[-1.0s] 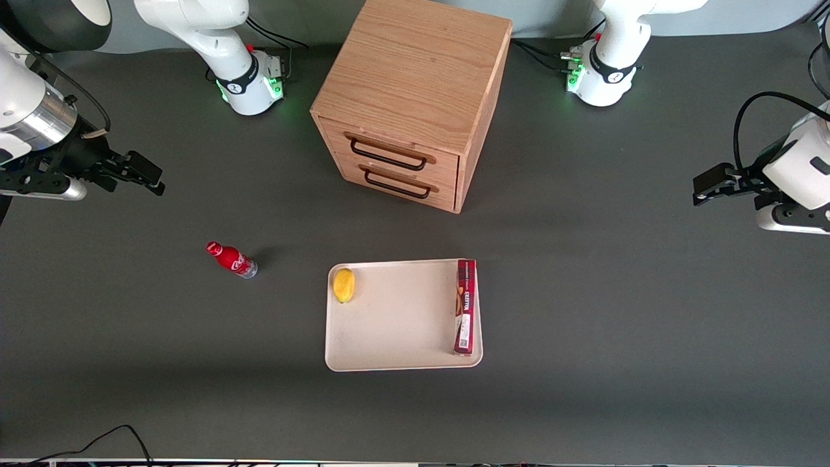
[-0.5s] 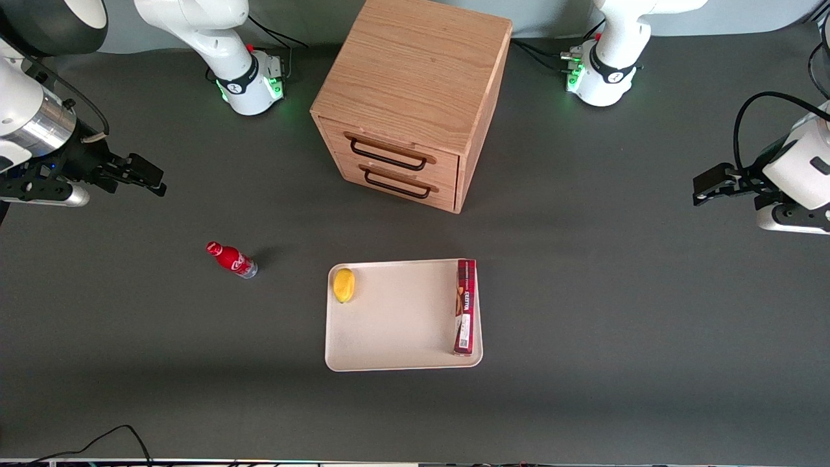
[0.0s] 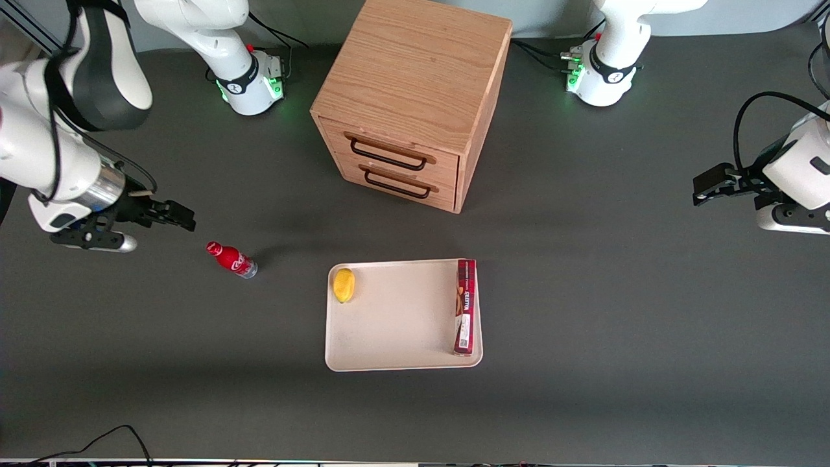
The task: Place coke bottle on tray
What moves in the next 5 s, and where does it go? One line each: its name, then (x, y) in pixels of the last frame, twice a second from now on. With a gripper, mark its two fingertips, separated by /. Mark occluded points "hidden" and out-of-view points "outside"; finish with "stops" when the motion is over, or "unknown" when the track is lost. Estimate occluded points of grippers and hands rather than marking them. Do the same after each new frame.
red coke bottle: (233, 261) (233, 261) (233, 261) (222, 252) (188, 223) (174, 202) (236, 239) (315, 299) (336, 332) (340, 338) (340, 338)
gripper: (152, 223)/(191, 226) (184, 246)/(219, 249) (200, 249)/(223, 251) (205, 248)/(217, 249) (152, 208)/(166, 209) (120, 185)/(136, 187) (212, 221)/(227, 225) (301, 298)/(315, 302) (321, 327)/(333, 331) (319, 327)/(338, 333) (268, 291)/(309, 305)

